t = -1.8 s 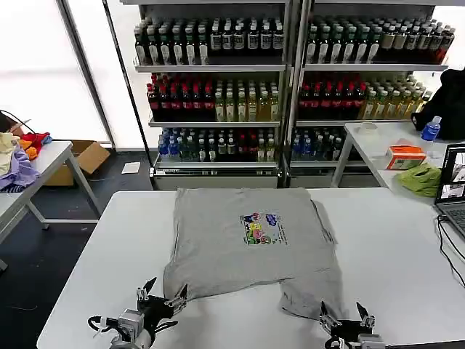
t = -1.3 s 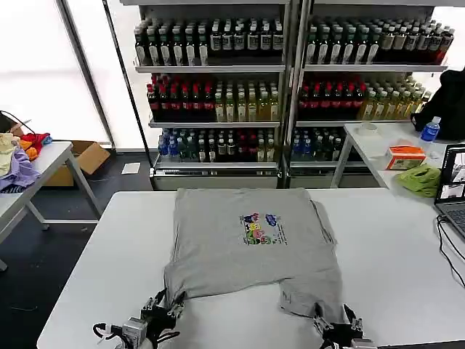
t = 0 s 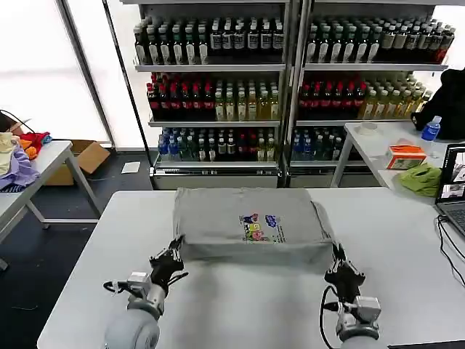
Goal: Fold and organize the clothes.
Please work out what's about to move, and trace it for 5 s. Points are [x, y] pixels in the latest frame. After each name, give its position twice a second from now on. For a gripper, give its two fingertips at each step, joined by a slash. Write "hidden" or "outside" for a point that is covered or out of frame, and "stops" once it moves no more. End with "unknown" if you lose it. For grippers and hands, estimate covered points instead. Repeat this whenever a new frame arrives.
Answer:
gray printed shirt: [252, 223] [251, 217] [251, 215] [251, 215] [251, 215] [251, 216] [251, 218] [252, 229] [254, 247] [256, 264] [257, 278]
robot's left gripper: [182, 237]/[182, 237] [186, 211]/[193, 211] [177, 208]/[198, 208] [172, 213]/[193, 213] [172, 225]/[194, 227] [180, 234]/[180, 234] [184, 242]/[184, 242] [179, 248]/[179, 248] [169, 274]/[169, 274] [160, 307]/[188, 314] [157, 292]/[186, 297]
robot's right gripper: [333, 230]/[333, 230] [320, 207]/[324, 207] [304, 205]/[327, 206] [315, 212]/[339, 215] [319, 232]/[343, 236] [330, 244]/[330, 244] [331, 247]/[331, 247] [333, 251]/[333, 251] [347, 286]/[347, 286] [338, 308]/[370, 312] [361, 281]/[396, 288]

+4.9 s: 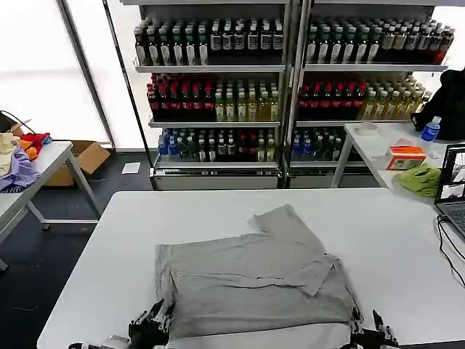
gray printed shirt: [257, 278] [256, 279] [256, 279] [255, 280] [254, 280] [253, 279] [251, 277] [251, 275] [250, 272] [249, 281] [252, 288]
robot's left gripper: [157, 300]/[186, 307] [165, 247]/[192, 251] [168, 218]/[192, 221] [164, 225]/[187, 228] [164, 238]/[186, 241] [173, 247]/[173, 247] [175, 251]/[175, 251] [183, 244]/[183, 244] [176, 232]/[176, 232] [177, 248]/[177, 248] [178, 263]/[178, 263]
robot's right gripper: [354, 294]/[389, 300] [352, 228]/[384, 231] [312, 193]/[336, 192] [295, 194]/[317, 193] [287, 201]/[308, 200] [286, 210]/[300, 210] [293, 214]/[293, 214] [296, 200]/[296, 200] [304, 194]/[304, 194] [315, 234]/[315, 234] [334, 263]/[334, 263]

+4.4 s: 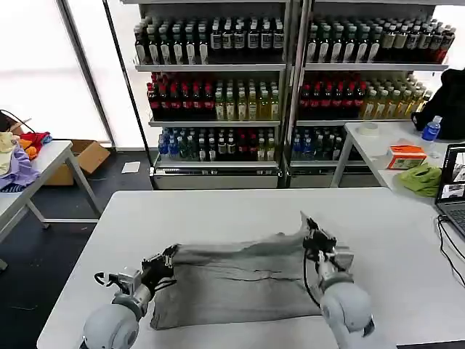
gray printed shirt: [248, 279] [251, 288] [253, 290] [255, 291] [256, 292] [256, 292] [256, 292] [235, 287] [209, 282] [184, 277] [158, 273]
robot's left gripper: [177, 245]/[177, 245] [178, 261]/[178, 261] [167, 266]/[191, 273] [163, 252]/[188, 259] [157, 265]/[182, 267] [173, 279]/[173, 279] [171, 283]/[171, 283] [160, 274]/[160, 274] [69, 242]/[69, 242] [58, 232]/[58, 232] [139, 244]/[139, 244]
robot's right gripper: [310, 225]/[310, 225] [331, 259]/[331, 259] [324, 270]/[352, 272] [331, 270]/[360, 272] [341, 248]/[372, 251] [345, 240]/[378, 243] [351, 233]/[384, 237] [352, 226]/[385, 230] [351, 220]/[385, 224] [361, 226]/[396, 232] [372, 236]/[408, 243]

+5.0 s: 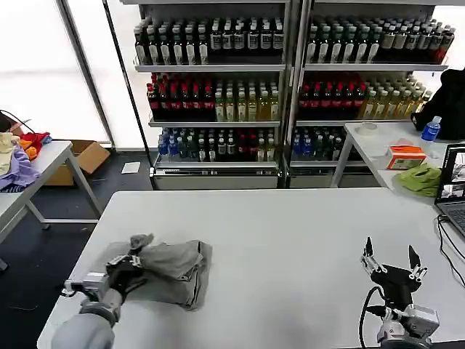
gray printed shirt: [158, 273] [160, 273] [161, 273] [161, 273] [161, 273] [161, 273] [158, 272] [143, 267] [114, 256] [101, 247] [154, 251]
robot's left gripper: [139, 244]/[139, 244] [184, 250]/[184, 250] [184, 248]/[208, 254] [183, 228]/[207, 228] [126, 235]/[151, 231] [117, 251]/[142, 247] [133, 261]/[133, 261] [133, 263]/[133, 263] [75, 237]/[75, 237] [83, 223]/[83, 223] [186, 232]/[191, 232]
robot's right gripper: [372, 236]/[408, 243] [375, 243]/[411, 251] [370, 244]/[406, 252] [365, 242]/[400, 249] [358, 239]/[391, 246] [357, 240]/[389, 246] [355, 241]/[388, 247] [355, 239]/[388, 245] [352, 237]/[384, 243] [359, 242]/[391, 248] [363, 252]/[396, 260]

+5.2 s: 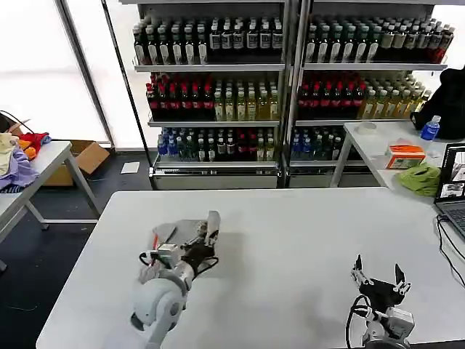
gray printed shirt: [180, 251] [197, 251] [197, 251] [197, 251] [199, 250] [204, 249] [229, 247] [266, 244] [289, 243] stops
robot's left gripper: [202, 230]/[225, 231] [228, 223]/[250, 224] [175, 210]/[199, 210] [138, 214]/[163, 212] [130, 216]/[156, 214] [128, 220]/[153, 217] [132, 218]/[157, 216] [135, 219]/[160, 216] [139, 223]/[164, 220] [142, 225]/[167, 223] [142, 231]/[167, 229]
robot's right gripper: [361, 252]/[393, 260] [345, 249]/[375, 256] [281, 225]/[303, 230] [234, 229]/[255, 231] [237, 235]/[237, 235] [235, 238]/[235, 238] [274, 238]/[274, 238] [316, 232]/[316, 232] [314, 219]/[338, 218] [311, 235]/[335, 233] [306, 254]/[330, 256]

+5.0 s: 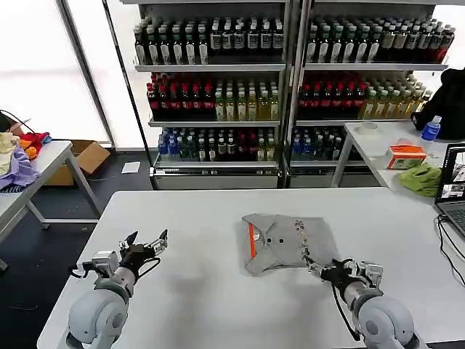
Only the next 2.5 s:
robot's left gripper: [142, 231]/[167, 229] [139, 229]/[165, 227] [129, 215]/[157, 212] [123, 210]/[151, 208] [120, 206]/[149, 204] [122, 205]/[151, 204]
robot's right gripper: [306, 254]/[330, 256] [316, 244]/[340, 247] [377, 213]/[410, 217] [390, 212]/[425, 217] [390, 215]/[426, 220] [396, 217]/[434, 222]

